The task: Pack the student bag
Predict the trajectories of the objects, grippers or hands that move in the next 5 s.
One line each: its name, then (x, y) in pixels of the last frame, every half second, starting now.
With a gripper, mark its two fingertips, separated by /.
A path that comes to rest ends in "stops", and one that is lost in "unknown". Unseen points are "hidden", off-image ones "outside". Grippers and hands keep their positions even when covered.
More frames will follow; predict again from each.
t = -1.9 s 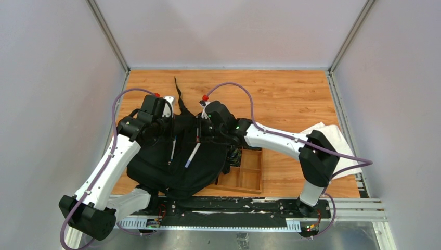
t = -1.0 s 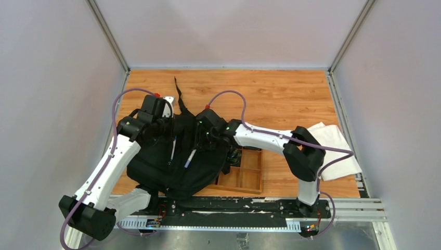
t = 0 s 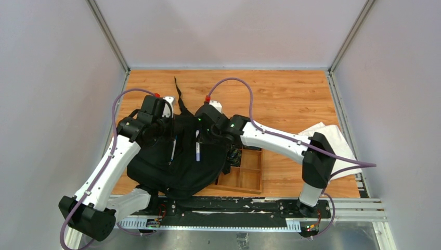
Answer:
white pen with blue cap: (198, 146) (180, 146) (180, 148) (180, 145) (180, 144) (179, 145) (177, 146) (177, 146) (176, 146) hidden hidden
robot's left gripper: (176, 137)/(176, 137) (175, 137)/(175, 137) (175, 137)/(175, 137) (175, 137)/(175, 137) (175, 137)/(175, 137) (175, 137)/(175, 137) (174, 136)/(182, 137) (155, 136)/(170, 133) (150, 139)/(161, 135) (141, 156)/(148, 150) (134, 143)/(142, 137)
robot's right gripper: (198, 140)/(199, 140) (179, 141)/(180, 141) (178, 135)/(178, 135) (179, 133)/(179, 133) (182, 140)/(184, 140) (172, 147)/(173, 147) (185, 148)/(188, 148) (190, 150)/(193, 148) (172, 130)/(176, 128) (168, 131)/(172, 129) (173, 120)/(177, 118)

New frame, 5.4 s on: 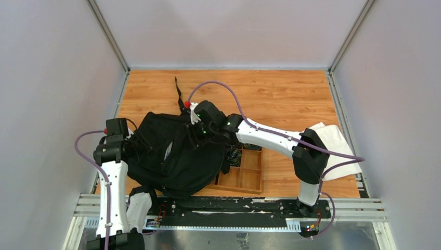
robot's left gripper: (149, 157)/(156, 150) (156, 163)/(163, 153) (153, 165)/(158, 155) (158, 172)/(161, 164) (155, 167)/(157, 162) (156, 167)/(159, 158) (160, 165)/(160, 164) (156, 154)/(156, 154) (150, 157)/(155, 147) (157, 166)/(161, 159) (160, 158)/(160, 158)
robot's right gripper: (185, 148)/(191, 143) (188, 150)/(195, 147) (190, 155)/(196, 152) stops

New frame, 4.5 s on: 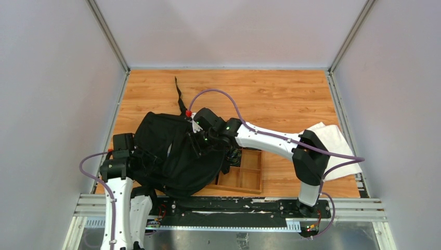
robot's left gripper: (159, 167)/(162, 160) (160, 157)/(160, 157) (161, 150)/(161, 150) (162, 148)/(162, 148) (165, 149)/(165, 149) (166, 148)/(166, 148) (165, 147)/(165, 147) (166, 143)/(166, 143) (169, 138)/(169, 138) (170, 128)/(170, 128) (175, 122)/(175, 122)
robot's right gripper: (190, 158)/(195, 155) (190, 158)/(195, 156) (184, 152)/(190, 149) (173, 175)/(182, 165) (171, 161)/(179, 149) (180, 179)/(183, 164) (184, 189)/(186, 175) (186, 173)/(186, 173) (190, 176)/(190, 176) (190, 175)/(190, 175) (183, 181)/(186, 165)

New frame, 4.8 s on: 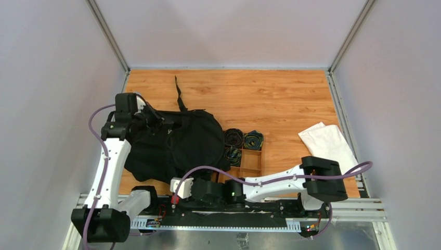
robot's left gripper: (172, 121)/(172, 121) (177, 124)/(177, 124) (180, 127)/(180, 127) (175, 127)/(175, 127) (173, 128)/(173, 128) (173, 129)/(173, 129) (174, 130)/(174, 130) (173, 130)/(173, 130) (162, 131)/(178, 128) (154, 147)/(165, 144) (161, 150)/(168, 147)
robot's right gripper: (190, 183)/(192, 168) (190, 148)/(196, 138) (184, 132)/(189, 128) (178, 131)/(183, 129) (181, 138)/(184, 134) (174, 134)/(177, 127) (169, 137)/(172, 131) (168, 135)/(168, 135) stops

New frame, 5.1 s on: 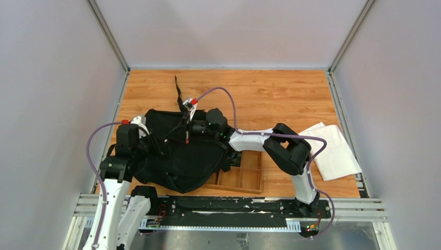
black backpack: (177, 150) (177, 150) (177, 150) (176, 150) (176, 150) (176, 150) (176, 150) (175, 146) (180, 124) (207, 101) (220, 110)
robot's left gripper: (163, 149)/(167, 147) (168, 148)/(168, 148) (166, 151)/(166, 151) (166, 151)/(166, 151) (167, 152)/(167, 152) (156, 154)/(172, 146) (161, 157)/(177, 148) (169, 152)/(169, 152) (158, 117)/(158, 117) (184, 85)/(184, 85) (190, 86)/(202, 84)
robot's right gripper: (166, 135)/(166, 135) (165, 133)/(165, 133) (172, 120)/(172, 120) (171, 111)/(171, 111) (176, 108)/(176, 108) (204, 89)/(219, 84) (204, 125)/(217, 121) (201, 124)/(202, 124) (198, 100)/(198, 100) (230, 82)/(230, 82) (240, 102)/(255, 102)

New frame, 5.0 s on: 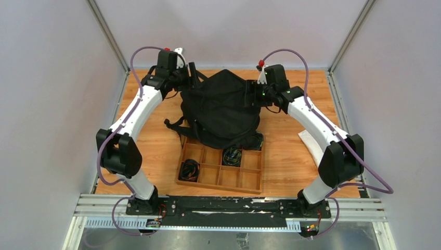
robot's left gripper: (189, 86)/(202, 84) (174, 108)/(186, 107) (181, 124)/(191, 122) (179, 125)/(189, 123) (185, 126)/(194, 125) (186, 122)/(195, 120) (188, 115)/(202, 114) (193, 100)/(207, 108) (211, 103)/(211, 103) (209, 98)/(209, 98) (204, 98)/(204, 98)
robot's right gripper: (240, 103)/(255, 102) (263, 110)/(276, 109) (225, 148)/(235, 138) (229, 144)/(232, 140) (229, 126)/(229, 126) (229, 94)/(229, 94) (217, 96)/(217, 96) (217, 97)/(217, 97) (217, 98)/(217, 98) (242, 120)/(253, 114) (214, 127)/(221, 127)

